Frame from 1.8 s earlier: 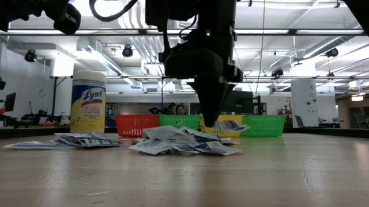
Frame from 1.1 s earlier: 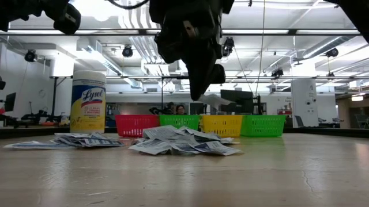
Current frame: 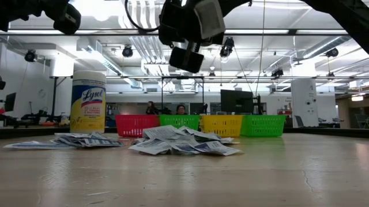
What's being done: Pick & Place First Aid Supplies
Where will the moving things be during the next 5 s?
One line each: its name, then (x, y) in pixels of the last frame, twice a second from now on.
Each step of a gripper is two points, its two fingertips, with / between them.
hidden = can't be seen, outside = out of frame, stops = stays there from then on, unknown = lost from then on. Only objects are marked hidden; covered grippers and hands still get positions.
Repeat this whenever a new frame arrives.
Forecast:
white first aid packet: (210, 17) (204, 64) (213, 85) (219, 88) (223, 106) hidden hidden hidden hidden hidden hidden
robot's right gripper: (191, 2)/(191, 2) (187, 54)/(187, 54) (206, 83)/(206, 83) (210, 86)/(210, 86) (215, 102)/(215, 102) (213, 114)/(213, 114) (210, 113)/(210, 114) (204, 97)/(204, 101) (214, 74)/(208, 80) (208, 75)/(200, 80) (220, 97)/(209, 103)

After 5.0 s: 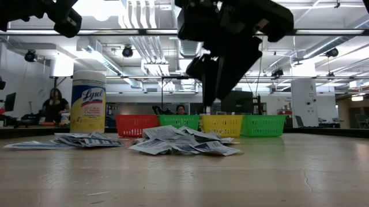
white and blue packet: (216, 148) (216, 148) (221, 150) (256, 152) (259, 154) (260, 153) (263, 153) (266, 152) (269, 152) stops
white and blue packet: (187, 148) (187, 148) (190, 148) (214, 151) (219, 152) (219, 152) (219, 152) (220, 152) stops
white printed packet: (151, 147) (151, 147) (156, 141) (180, 142) stops
robot's right gripper: (220, 97)/(209, 103) (223, 125)/(213, 129) (226, 148)/(216, 150) (264, 146)/(252, 151) (255, 123)/(245, 129) (245, 131)/(236, 133) (258, 148)/(247, 149) (265, 158)/(259, 158) (260, 159)/(260, 159) (260, 145)/(260, 145) (266, 145)/(266, 145)

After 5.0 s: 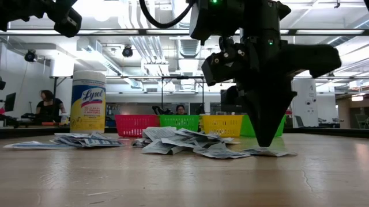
white and blue packet: (269, 152) (269, 152) (269, 152) (273, 152) (283, 150) (289, 145) (273, 128) (257, 112) (228, 66) (208, 30) (208, 60)
robot's left gripper: (84, 5)/outside (84, 5)/outside (84, 7)/outside (84, 15)/(69, 0) (85, 17)/(71, 2) (86, 15)/outside (87, 12)/outside stops
robot's right gripper: (266, 145)/(266, 145) (276, 139)/(268, 141) (264, 150)/(253, 149) (278, 158)/(265, 154) (288, 158)/(281, 154) (293, 165)/(293, 165) (279, 146)/(279, 146) (266, 125)/(266, 125) (222, 71)/(222, 71) (207, 19)/(207, 19) (206, 72)/(206, 72)

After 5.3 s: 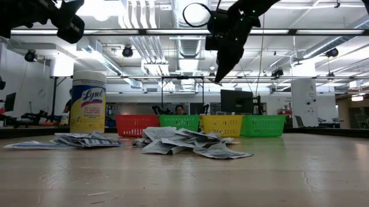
white and blue packet: (214, 82) (222, 101) hidden hidden hidden hidden hidden hidden hidden hidden hidden
robot's left gripper: (88, 12)/outside (90, 14)/outside (91, 15)/outside (91, 15)/outside (91, 15)/outside (97, 13)/outside (126, 18)/(118, 1) (150, 22)/(146, 7) (164, 47)/(165, 36) (173, 80)/(177, 73) (165, 107)/(169, 104)
robot's right gripper: (216, 83)/(216, 83) (222, 101)/(222, 101) (219, 118)/(219, 118) (219, 123)/(219, 123) (218, 123)/(218, 123) (204, 87)/(204, 90) (200, 48)/(199, 52) (231, 32)/(230, 37) (251, 29)/(249, 35) (264, 27)/(262, 31) (265, 25)/(262, 30)

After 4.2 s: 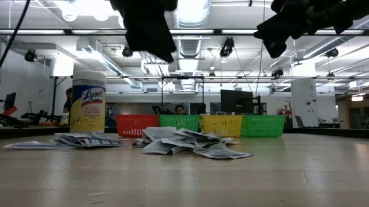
robot's left gripper: (171, 61)/(175, 51) (172, 83)/(176, 76) (162, 112)/(167, 108) (158, 118)/(162, 116) (157, 121)/(161, 119) (155, 131)/(160, 131) (157, 131)/(162, 131) (158, 131)/(161, 131) (155, 135)/(156, 135) (157, 124)/(158, 124) (145, 112)/(146, 109)
robot's right gripper: (257, 29)/(254, 34) (265, 25)/(262, 30) (265, 25)/(262, 31) (265, 26)/(262, 30) (268, 35)/(264, 40) stops

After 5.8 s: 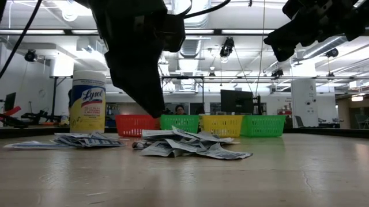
robot's left gripper: (157, 115)/(161, 110) (172, 96)/(178, 89) (161, 108)/(164, 112) (163, 121)/(166, 129) (155, 133)/(161, 141) (154, 125)/(161, 132) (146, 129)/(151, 138) (147, 133)/(152, 142) (148, 139)/(152, 145) (144, 135)/(148, 141) (150, 121)/(154, 126)

